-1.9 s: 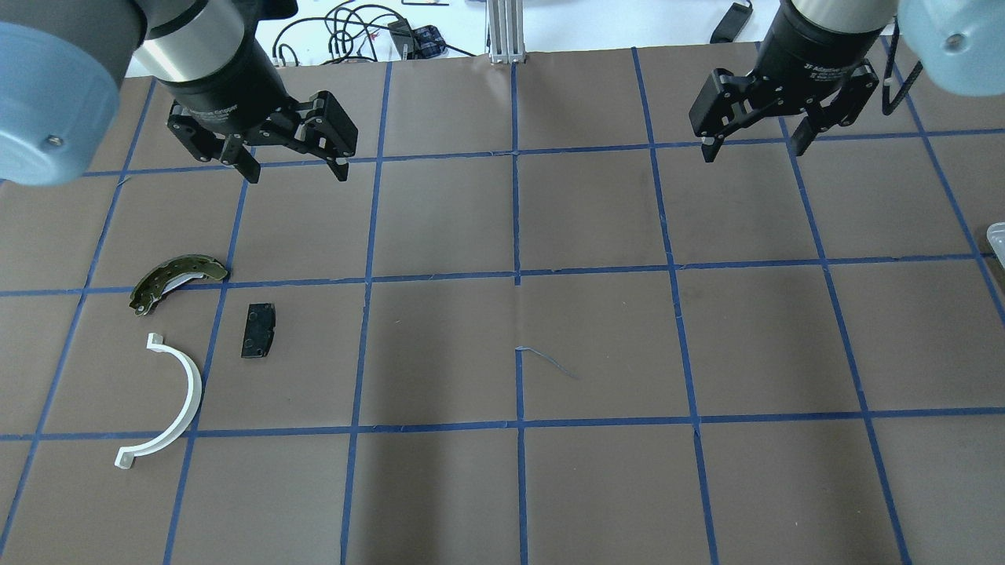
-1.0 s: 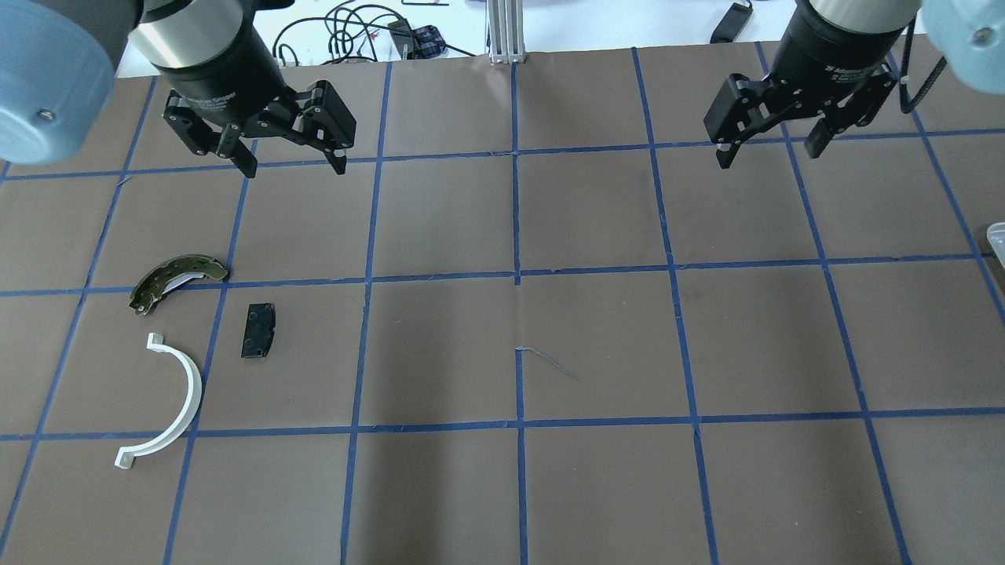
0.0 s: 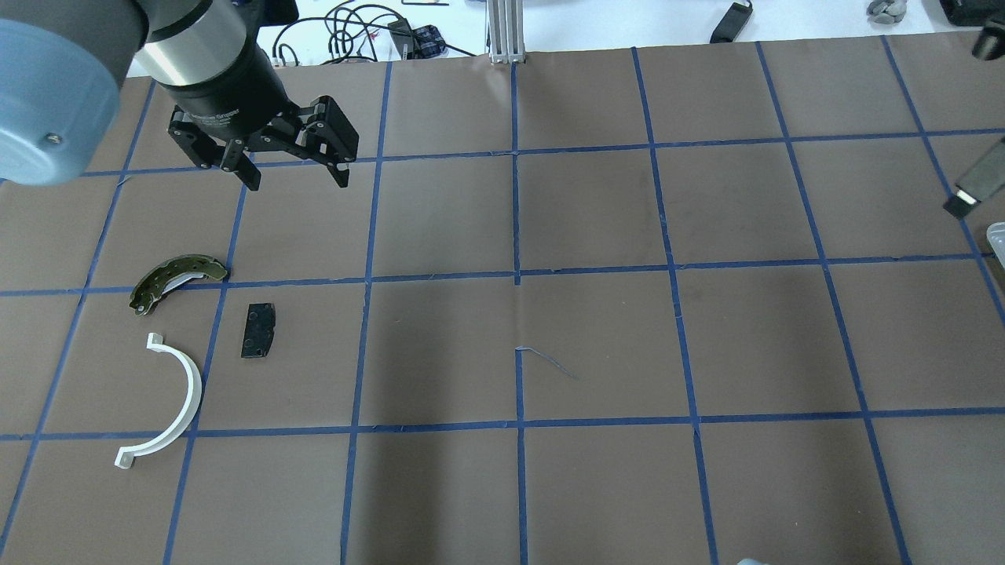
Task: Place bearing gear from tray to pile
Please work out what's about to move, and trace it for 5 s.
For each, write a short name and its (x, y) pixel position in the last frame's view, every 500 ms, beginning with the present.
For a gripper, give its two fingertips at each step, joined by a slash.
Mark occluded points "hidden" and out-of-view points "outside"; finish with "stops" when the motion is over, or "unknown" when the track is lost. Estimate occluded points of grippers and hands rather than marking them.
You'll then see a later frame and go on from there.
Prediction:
robot's left gripper: (261, 184)/(342, 180) (261, 184)/(342, 181) (256, 182)/(337, 178) (247, 180)/(327, 174) (248, 183)/(329, 176) (248, 198)/(330, 187) (240, 204)/(323, 196) stops
robot's right gripper: (961, 212)/outside outside outside outside outside outside outside outside stops

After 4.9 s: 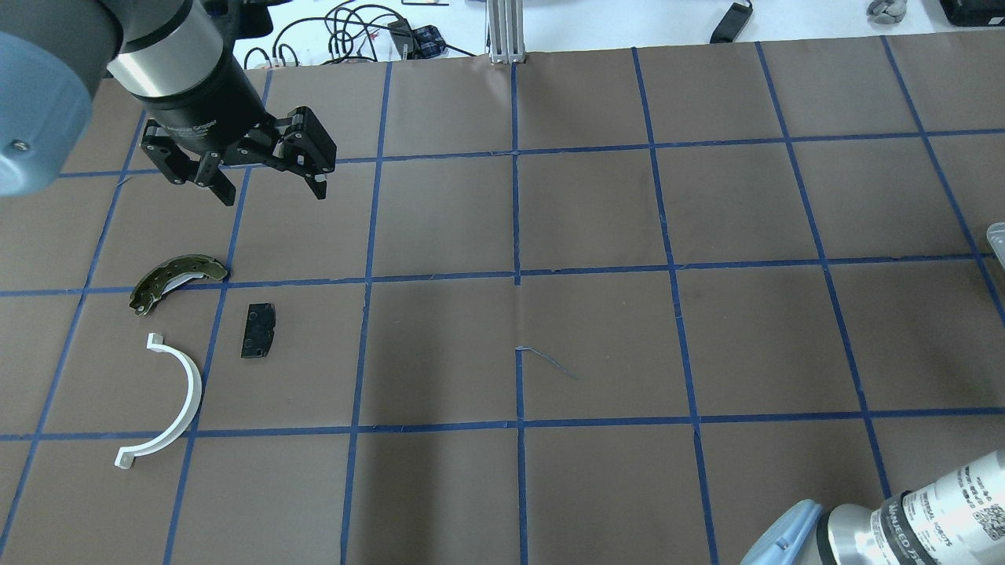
small black bearing gear: hidden hidden hidden hidden (677, 248) (551, 296) (503, 325) (493, 331) stops
robot's left gripper: (237, 198)/(320, 192) (235, 197)/(318, 190) (235, 197)/(318, 190) (236, 195)/(318, 188) (234, 195)/(317, 188) (234, 194)/(317, 187) (235, 191)/(317, 184) (240, 181)/(321, 174) (297, 194)/(371, 193) (389, 236)/(452, 239) (435, 277)/(491, 279)
robot's right gripper: outside outside outside (871, 223)/(886, 218) (669, 248)/(685, 245) (543, 294)/(558, 294) (494, 326)/(509, 327) (491, 301)/(534, 303) (607, 243)/(669, 237) (696, 198)/(770, 186) (710, 179)/(796, 171)

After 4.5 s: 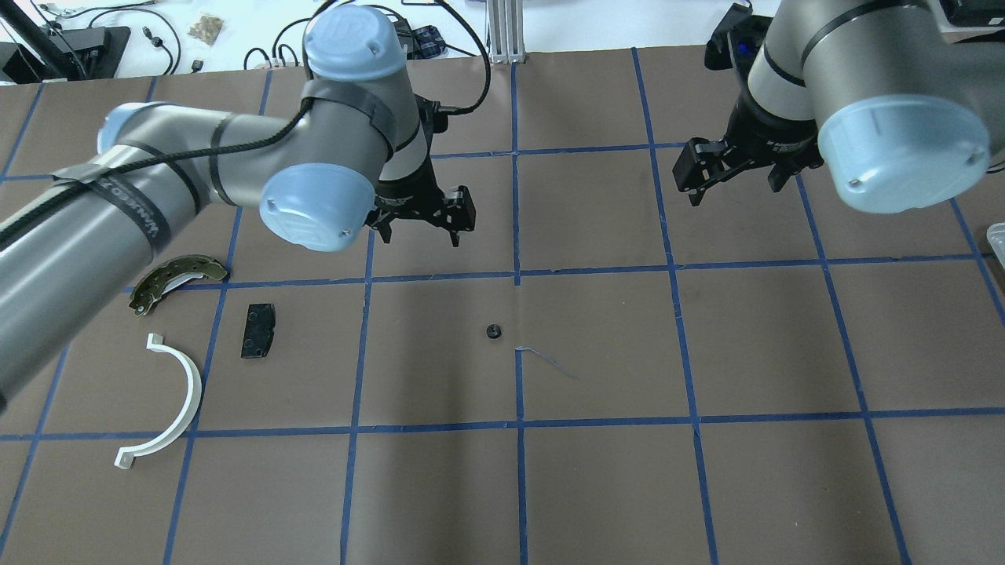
small black bearing gear: (493, 331) (493, 331) (493, 331) (493, 331) hidden hidden hidden (469, 314) (391, 294) (293, 295) (228, 305)
robot's left gripper: (392, 238)/(454, 241) (435, 277)/(492, 280) (452, 309)/(508, 313) (460, 319)/(514, 320) (465, 323)/(516, 325) (479, 332)/(519, 335) (490, 339)/(506, 340) (469, 314)/(483, 314) (392, 293)/(406, 292) (281, 294)/(296, 295) (217, 307)/(232, 308)
robot's right gripper: (697, 197)/(772, 185) (710, 179)/(796, 171) (702, 197)/(788, 192) stops

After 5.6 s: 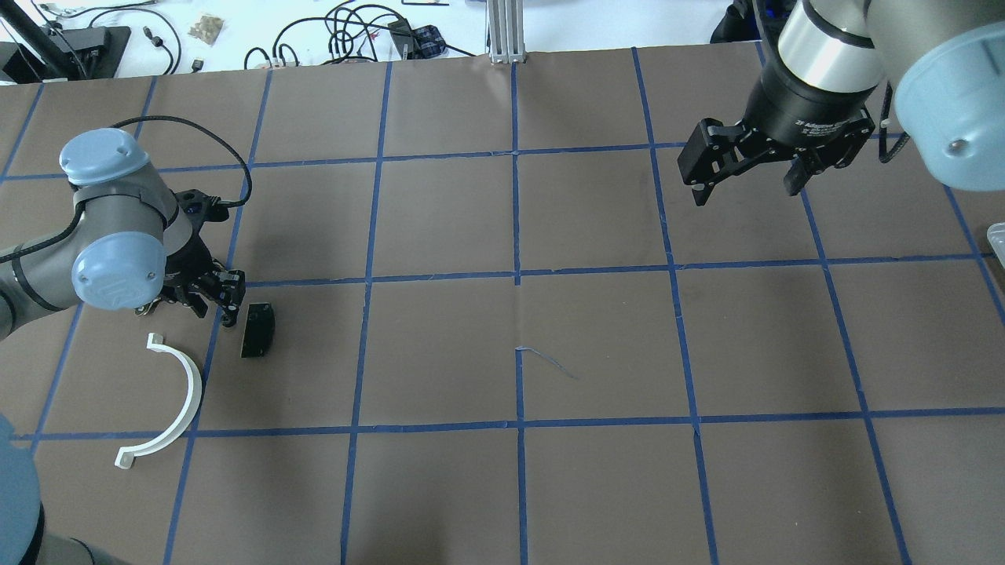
robot's left gripper: (208, 313)/(230, 314) (196, 298)/(253, 302) (228, 282)/(288, 285) (241, 280)/(307, 280) (242, 265)/(316, 263) (250, 192)/(330, 191) (260, 184)/(340, 185) stops
robot's right gripper: (700, 198)/(785, 189) (701, 200)/(785, 192) (700, 205)/(784, 197) (699, 204)/(783, 196) (699, 201)/(783, 193) (698, 198)/(782, 190) (698, 197)/(782, 190) (725, 195)/(807, 182) (899, 193)/(977, 182) outside outside

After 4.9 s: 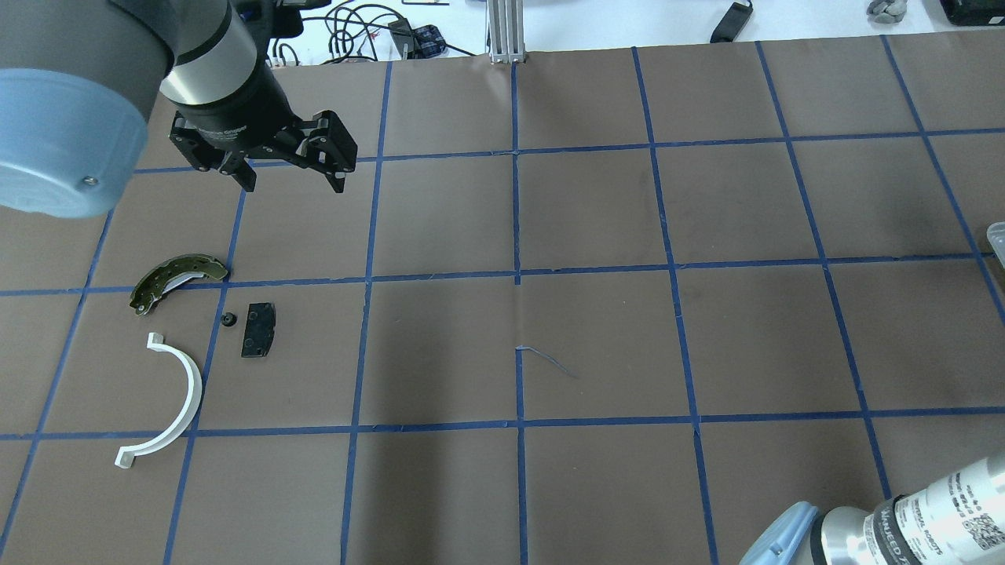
small black bearing gear: hidden hidden hidden hidden hidden hidden hidden hidden (680, 204) (608, 231) (517, 268)
robot's right gripper: outside outside outside outside outside outside outside (981, 212)/(997, 209) (776, 192)/(792, 190) (589, 230)/(604, 231) (497, 279)/(511, 281)

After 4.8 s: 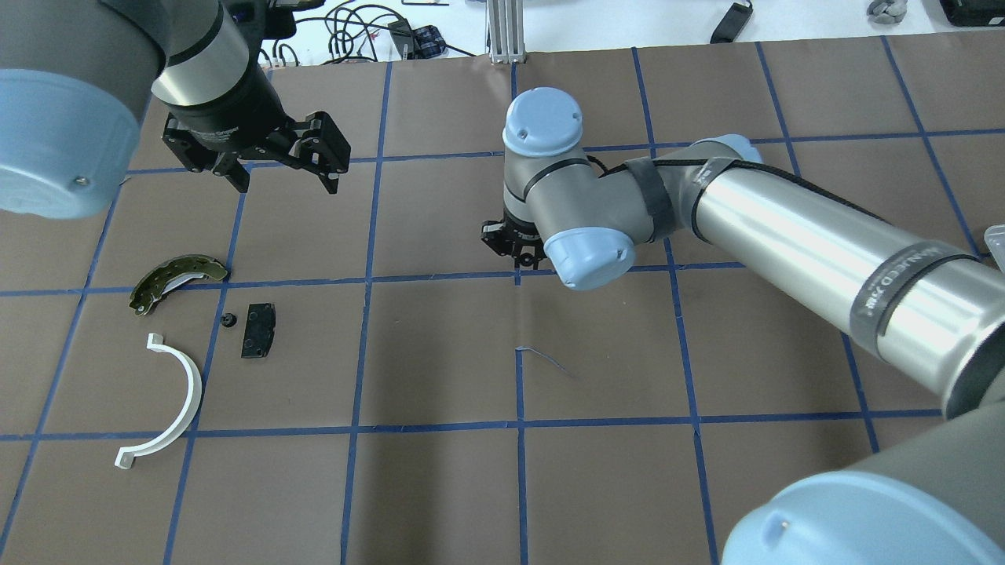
small black bearing gear: (526, 261) (505, 278) (484, 296) (468, 309) (468, 309) (468, 309) (468, 309) (468, 309) (467, 308) (447, 283) (353, 276)
robot's left gripper: (251, 186)/(332, 186) (251, 186)/(332, 187) (256, 194)/(334, 196) (303, 217)/(370, 220) (388, 250)/(449, 254) (425, 280)/(481, 284) (439, 299)/(493, 304) (443, 302)/(494, 306) (461, 301)/(479, 302) (441, 278)/(453, 279) (349, 267)/(362, 268)
robot's right gripper: (524, 260)/(538, 261) (475, 300)/(489, 301) (461, 294)/(496, 297) (562, 216)/(623, 215) (670, 194)/(743, 188) (692, 143)/(776, 136) (702, 125)/(788, 116) (710, 140)/(797, 125) (707, 166)/(793, 155) stops

